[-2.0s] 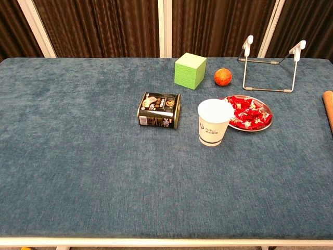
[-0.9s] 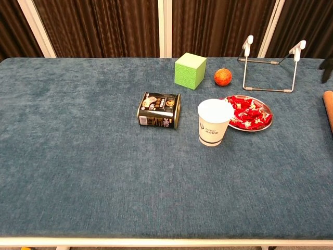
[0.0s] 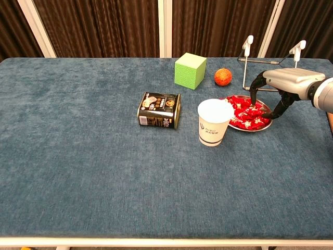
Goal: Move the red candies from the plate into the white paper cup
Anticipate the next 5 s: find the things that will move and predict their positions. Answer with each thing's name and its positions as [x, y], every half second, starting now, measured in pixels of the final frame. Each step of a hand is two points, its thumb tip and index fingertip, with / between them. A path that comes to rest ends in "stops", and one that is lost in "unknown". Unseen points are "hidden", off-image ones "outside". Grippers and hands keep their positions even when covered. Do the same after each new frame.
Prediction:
red wrapped candy: [253, 111] [252, 110] [253, 89] [236, 95] [216, 117] hidden hidden hidden hidden hidden hidden
red wrapped candy: [240, 117] [239, 116] [239, 117] [239, 117] [239, 117] [239, 117] [239, 117] [239, 115] [238, 99] [229, 89] [215, 113]
right robot hand: [262, 116]/[253, 104] [257, 115]/[249, 106] [259, 91]/[254, 85] [244, 96]/[237, 90] [236, 105]/[225, 97] [254, 110]/[240, 93] [245, 119]/[234, 108] [244, 119]/[235, 110] [241, 102]/[235, 95] [233, 92]/[225, 85] [230, 102]/[219, 89]

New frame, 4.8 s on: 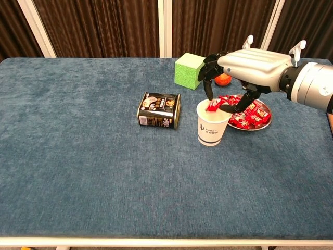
red wrapped candy: [215, 105] [215, 123] [215, 123] [215, 123] [215, 123] [215, 123] hidden hidden hidden hidden hidden
red wrapped candy: [224, 99] [224, 99] [224, 99] [225, 99] [225, 89] [222, 85] [215, 114] [214, 122] stops
red wrapped candy: [231, 103] [231, 103] [231, 103] [231, 103] [231, 103] [231, 103] [231, 103] [231, 103] [230, 104] [228, 100] [221, 87]
right robot hand: [220, 107]/[211, 99] [246, 94]/[232, 74] [234, 98]/[221, 86] [233, 104]/[220, 97] [229, 89]/[223, 83] [226, 86]/[221, 79] [228, 102]/[207, 77] [239, 104]/[223, 85] [236, 108]/[223, 96] [231, 104]/[222, 96] [224, 90]/[218, 82]

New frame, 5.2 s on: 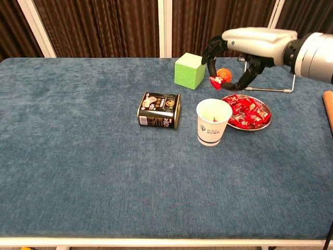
red wrapped candy: [217, 82] [211, 115] stops
red wrapped candy: [232, 120] [232, 120] [232, 120] [231, 120] [231, 117] [230, 101] [219, 91] [213, 106] [213, 115] stops
right robot hand: [221, 85]/[214, 77] [222, 106]/[203, 85] [239, 116]/[221, 98] [236, 122]/[222, 105] [234, 120]/[225, 107] [233, 102]/[227, 96] [221, 93]/[215, 88] [231, 106]/[222, 99] [260, 113]/[245, 99] [260, 125]/[246, 115] [256, 124]/[247, 116]

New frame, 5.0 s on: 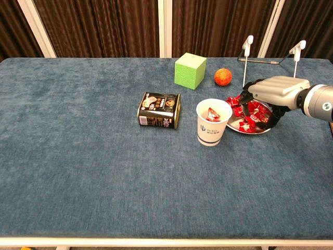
red wrapped candy: [252, 120] [239, 89] [217, 96] [212, 115] stops
red wrapped candy: [239, 111] [240, 111] [240, 111] [240, 111] [240, 111] [241, 110] [242, 108] [238, 86] [219, 97] [212, 114] [212, 114]
right robot hand: [256, 124]/[247, 116] [243, 95]/[234, 84] [223, 97]/[212, 85] [234, 99]/[216, 83] [258, 105]/[245, 93] [248, 112]/[239, 103] [244, 111]/[239, 107] [236, 92]/[231, 88] [225, 95]/[213, 83] [234, 105]/[215, 86] [248, 124]/[235, 115]

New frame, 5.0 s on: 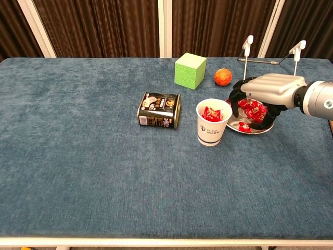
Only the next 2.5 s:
red wrapped candy: [245, 127] [244, 127] [243, 111] [227, 90] [222, 108] [221, 110]
right robot hand: [249, 126]/[236, 117] [249, 128]/[239, 121] [248, 113]/[239, 107] [232, 91]/[221, 83] [225, 99]/[207, 87] [303, 72]/[281, 42]

